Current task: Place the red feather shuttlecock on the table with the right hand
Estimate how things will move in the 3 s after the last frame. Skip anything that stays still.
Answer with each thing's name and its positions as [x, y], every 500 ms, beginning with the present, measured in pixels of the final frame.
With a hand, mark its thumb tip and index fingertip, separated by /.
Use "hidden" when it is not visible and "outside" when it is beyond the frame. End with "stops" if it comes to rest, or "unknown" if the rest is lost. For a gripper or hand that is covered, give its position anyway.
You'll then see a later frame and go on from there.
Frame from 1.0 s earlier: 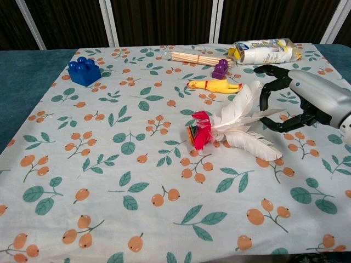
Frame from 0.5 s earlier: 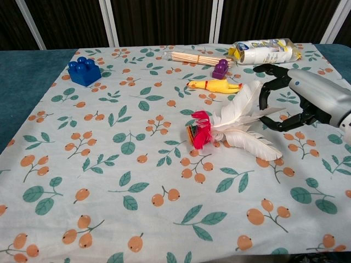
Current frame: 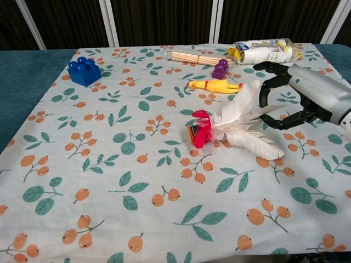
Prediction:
red and white feather shuttlecock: [234, 123] [240, 111] [250, 100] [260, 99] [256, 100] stops
right robot hand: [261, 116]/[263, 106] [259, 99]/[261, 88] [255, 83]/[256, 73] [250, 76]/[253, 70] [242, 79]/[225, 44] [258, 57]/[259, 20] outside

